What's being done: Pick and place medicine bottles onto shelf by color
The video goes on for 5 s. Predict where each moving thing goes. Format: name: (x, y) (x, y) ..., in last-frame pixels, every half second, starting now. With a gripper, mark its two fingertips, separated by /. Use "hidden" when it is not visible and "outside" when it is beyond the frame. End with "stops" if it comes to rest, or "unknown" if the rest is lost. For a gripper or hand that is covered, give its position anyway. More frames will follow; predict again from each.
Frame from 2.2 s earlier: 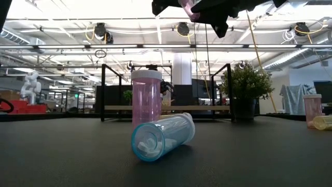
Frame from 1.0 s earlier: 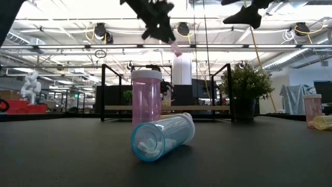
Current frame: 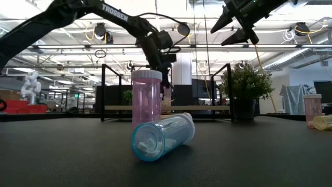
right gripper: (221, 45)/(211, 33) (220, 45)/(210, 32) (220, 45)/(210, 32) (220, 45)/(210, 32) (220, 45)/(210, 32) (226, 37)/(219, 24) (235, 26)/(232, 12) (244, 15)/(246, 0) (238, 28)/(239, 7) (232, 40)/(232, 14) (279, 64)/(265, 10)

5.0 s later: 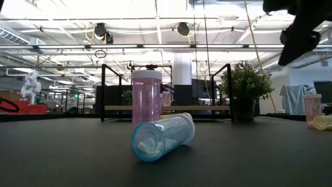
yellow pill bottle: (174, 120) (174, 120) (174, 120) (174, 120) (178, 120) (187, 121) (188, 122) (189, 122) (216, 121) (215, 83) (214, 44)
left gripper: outside (163, 13)/(170, 0) (152, 28)/(160, 18) (142, 31)/(149, 23) (140, 31)/(147, 23) (145, 31)/(152, 23) (148, 34)/(154, 27) (147, 36)/(153, 30) (145, 37)/(150, 31) (147, 38)/(150, 31) outside
right gripper: (279, 64)/(265, 10) (230, 72)/(224, 45) (186, 87)/(187, 88) (175, 110)/(186, 118) (188, 115)/(193, 127) (199, 91)/(197, 95) (185, 103)/(195, 109) (178, 113)/(193, 121) (215, 121)/(215, 125) (215, 86)/(212, 88) (213, 47)/(211, 47)

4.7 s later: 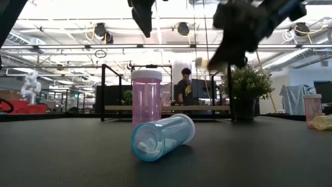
yellow pill bottle: (212, 64) (216, 31) (220, 3) (221, 1) (220, 2) (216, 4) (196, 38) (183, 74) (182, 94) (183, 97) (183, 98)
left gripper: (148, 38)/(151, 31) outside outside outside outside (208, 2)/(211, 0) (191, 34)/(195, 32) (182, 69)/(185, 67) (182, 89)/(184, 87) (182, 92)/(185, 90) (183, 94)/(186, 91)
right gripper: (211, 67)/(208, 69) (215, 34)/(213, 32) (218, 6)/(218, 2) (217, 4)/(218, 0) (217, 6)/(218, 1) (216, 9)/(218, 3) (218, 15)/(216, 1) (222, 22)/(216, 4) (224, 27)/(217, 12) stops

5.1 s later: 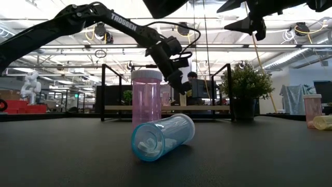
yellow pill bottle: (326, 123) (326, 123) (326, 123) (326, 123) (326, 123) (326, 123) (326, 123) (326, 123) (324, 122) (320, 122) (315, 122)
salmon-pink pill bottle: (313, 111) (313, 111) (313, 111) (313, 111) (313, 111) (313, 111) (313, 111) (313, 111) (312, 111) (308, 111) (305, 111)
left gripper: (183, 95)/(186, 91) (182, 98)/(183, 92) (178, 78)/(183, 75) (173, 53)/(183, 48) (156, 23)/(169, 15) (137, 12)/(148, 4) (132, 25)/(143, 15) (127, 37)/(138, 26) (128, 44)/(139, 32) (140, 43)/(151, 29) (151, 42)/(162, 26)
right gripper: (224, 28)/(216, 12) (224, 28)/(216, 12) (221, 29)/(215, 13) (220, 33)/(217, 15) (224, 33)/(229, 20) (241, 28)/(252, 30) (269, 42)/(283, 44) (297, 56)/(314, 57) (314, 73)/(330, 74) (313, 94)/(326, 98) (313, 116)/(322, 122)

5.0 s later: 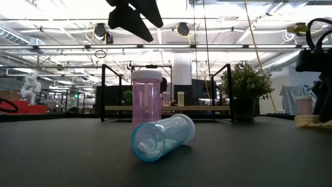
yellow pill bottle: (315, 122) (318, 122) (320, 123) (322, 123) (325, 123) stops
salmon-pink pill bottle: (305, 111) (305, 111) (305, 111) (305, 108) (274, 71) (235, 42) (221, 38) (218, 38) (212, 33) hidden hidden
left gripper: (151, 42)/(162, 26) (153, 43)/(163, 28) (155, 44)/(164, 31) (161, 43)/(171, 31) (193, 21)/(197, 12) (216, 24)/(222, 11) (218, 34)/(228, 19) (218, 33)/(227, 22) (213, 30)/(220, 21) (209, 11)/(214, 8) (208, 0)/(210, 0)
right gripper: (313, 116)/(322, 122) (312, 116)/(320, 120) (312, 113)/(319, 118) (308, 112)/(311, 116) (272, 79)/(273, 82) (231, 50)/(234, 54) (217, 45)/(220, 49) (214, 44)/(216, 48) (215, 34)/(217, 43) (217, 13)/(218, 16) (218, 2)/(219, 0)

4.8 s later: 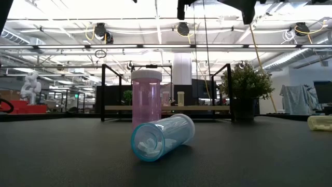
salmon-pink pill bottle: hidden hidden (225, 7) (224, 10) (221, 17) (217, 28) (215, 24) (216, 22) (217, 20) (217, 18) (214, 21)
left gripper: (208, 0)/(210, 0) (208, 0)/(210, 0) (213, 10)/(214, 0) (213, 12)/(214, 0) (212, 16)/(215, 1) (208, 21)/(216, 7) (208, 27)/(215, 11) (209, 25)/(215, 11) (210, 22)/(214, 10) (210, 20)/(215, 7) (207, 22)/(211, 12)
right gripper: (218, 1)/(219, 0) (218, 3)/(219, 0) (226, 16)/(229, 7) (226, 20)/(228, 10) (225, 26)/(224, 18) (222, 36)/(221, 29) (221, 32)/(220, 24) (221, 29)/(220, 21) (221, 28)/(220, 20) stops

